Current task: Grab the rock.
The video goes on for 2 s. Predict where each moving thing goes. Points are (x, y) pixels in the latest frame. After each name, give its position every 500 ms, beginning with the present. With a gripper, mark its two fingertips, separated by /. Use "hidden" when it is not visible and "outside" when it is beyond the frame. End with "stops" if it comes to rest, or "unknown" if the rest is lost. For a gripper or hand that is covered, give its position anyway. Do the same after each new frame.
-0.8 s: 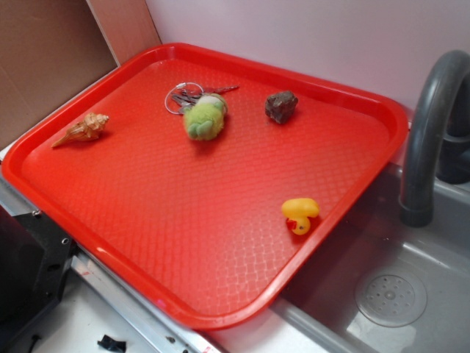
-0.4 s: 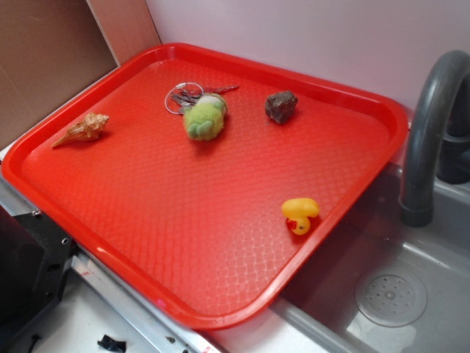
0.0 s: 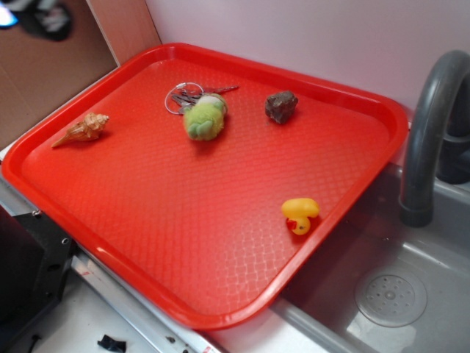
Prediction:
robot's right gripper: (27, 23)/(68, 32) (170, 44)/(219, 51) (239, 66)/(287, 75) (258, 86)/(302, 98) (266, 98)/(304, 110)

